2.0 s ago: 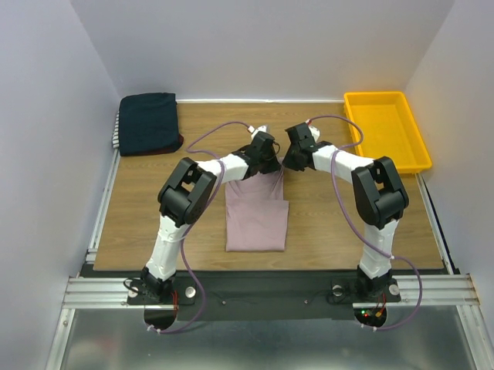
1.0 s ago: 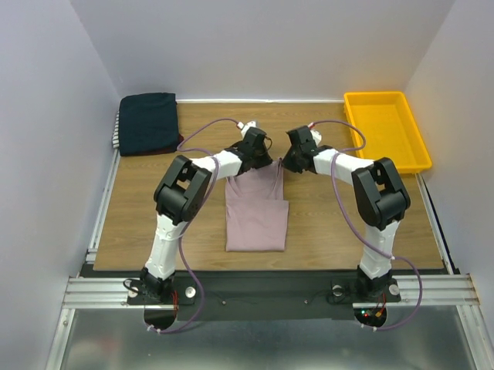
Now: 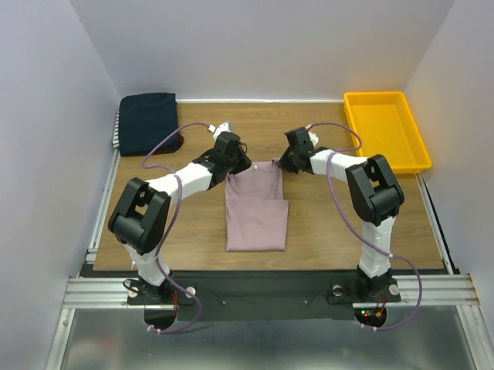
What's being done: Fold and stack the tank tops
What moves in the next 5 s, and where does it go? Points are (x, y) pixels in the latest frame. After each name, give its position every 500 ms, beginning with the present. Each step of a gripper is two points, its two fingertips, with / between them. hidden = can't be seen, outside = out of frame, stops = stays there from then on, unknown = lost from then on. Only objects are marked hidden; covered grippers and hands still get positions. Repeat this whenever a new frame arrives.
robot's left gripper: (248, 163)/(251, 162) (216, 166)/(218, 164) (213, 177)/(214, 176) (221, 169)/(222, 169) (224, 168)/(225, 167) (236, 163)/(236, 163) (240, 170)/(240, 169) (237, 164)/(240, 162) (238, 153)/(245, 148) (224, 168)/(232, 163) (215, 234)/(228, 226)
robot's right gripper: (280, 164)/(280, 165) (280, 160)/(281, 160) (254, 159)/(254, 159) (227, 171)/(228, 171) (234, 166)/(235, 166) (243, 167)/(244, 167) (244, 167)/(245, 167) (249, 167)/(253, 167) (260, 174)/(265, 174) (278, 198)/(286, 198) (285, 241)/(297, 243)

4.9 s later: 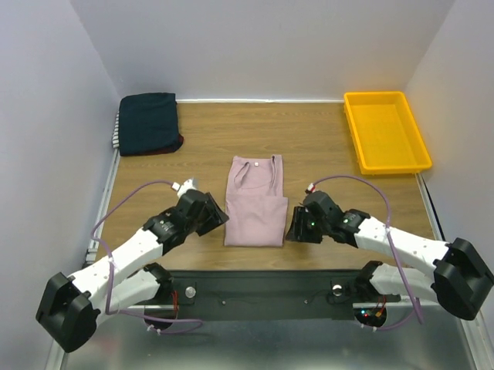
pink tank top: (255, 202) (255, 202) (255, 202) (255, 202) (255, 202) (255, 206) (258, 219) (259, 220) (260, 208) (267, 191) (269, 180)
robot's left gripper: (215, 224)/(228, 217) (217, 252)/(232, 243) (222, 249)/(233, 241) (223, 248)/(233, 240) (226, 244)/(231, 240) (229, 242)/(229, 242) (239, 256)/(239, 256) (235, 238)/(235, 238) (232, 200)/(232, 200) (250, 166)/(250, 166) (261, 159)/(261, 159)
robot's right gripper: (286, 238)/(297, 239) (284, 249)/(296, 252) (280, 245)/(290, 250) (276, 241)/(284, 246) (278, 242)/(282, 245) (280, 241)/(280, 241) (273, 271)/(273, 271) (267, 244)/(267, 244) (279, 216)/(279, 216) (290, 194)/(290, 194) (290, 190)/(290, 190)

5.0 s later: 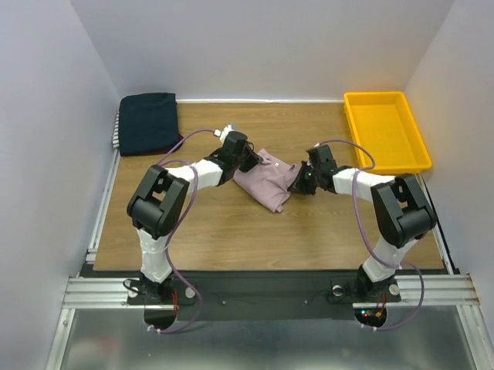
pink tank top: (269, 180) (243, 209) (236, 212) (240, 206) (247, 203) (257, 199) (266, 197) (275, 196) (281, 195) stops
robot's left gripper: (261, 159)/(261, 159) (241, 190)/(241, 190) (223, 184)/(223, 184) (229, 176)/(229, 176) (238, 164)/(238, 164) (246, 159)/(246, 159) (265, 160)/(265, 160) (287, 164)/(287, 164) (298, 163)/(309, 157) (271, 147)/(279, 143) (275, 169)/(282, 165)
robot's right gripper: (290, 190)/(290, 190) (263, 218)/(263, 218) (241, 233)/(241, 233) (237, 221)/(237, 221) (244, 212)/(244, 212) (252, 205)/(252, 205) (272, 210)/(272, 210) (289, 216)/(289, 216) (296, 214)/(308, 221) (292, 199)/(300, 201) (308, 219)/(313, 220)

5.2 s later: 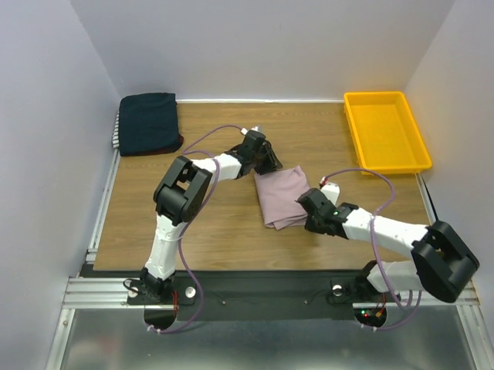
pink tank top: (285, 197) (285, 197) (285, 198) (287, 199) (290, 202) (291, 204) (291, 204) (291, 204) (291, 205) (281, 195) (240, 158)
robot's left gripper: (275, 169)/(282, 165) (275, 157)/(284, 153) (296, 192)/(301, 190) (302, 208)/(305, 207) (305, 216)/(308, 216) (299, 206)/(310, 207) (256, 190)/(271, 186) (262, 203)/(277, 198) (270, 202)/(281, 198) (269, 189)/(269, 189) (215, 143)/(215, 143)
robot's right gripper: (309, 225)/(312, 225) (298, 187)/(303, 188) (299, 167)/(306, 169) (302, 173)/(304, 173) (308, 172)/(308, 172) (307, 157)/(321, 163) (288, 192)/(302, 195) (287, 220)/(291, 221) (289, 223)/(291, 224) (274, 208)/(293, 211) (265, 191)/(284, 192)

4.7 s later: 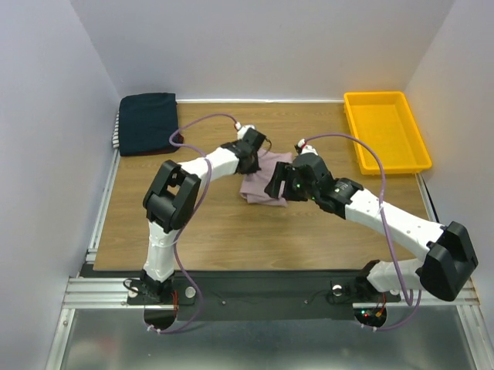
pink tank top: (266, 178) (223, 145) (195, 128) (187, 125) (187, 122) (185, 119) (177, 117) (166, 118) (156, 118) (153, 119) (151, 119)
robot's left gripper: (251, 171)/(252, 171) (198, 127)/(198, 127) (178, 113)/(178, 113) (173, 105)/(173, 105) (176, 102)/(176, 102) (174, 97)/(174, 97) (167, 93)/(167, 93) (141, 99)/(142, 98) (132, 115)/(146, 109) (121, 102)/(135, 92) (213, 143)/(230, 139)
robot's right gripper: (265, 189)/(284, 192) (264, 194)/(284, 194) (261, 195)/(280, 195) (258, 193)/(277, 193) (258, 194)/(276, 193) (258, 194)/(276, 193) (258, 194)/(276, 194) (257, 194)/(274, 193) (257, 194)/(274, 193) (257, 194)/(275, 193) (269, 183)/(289, 183)

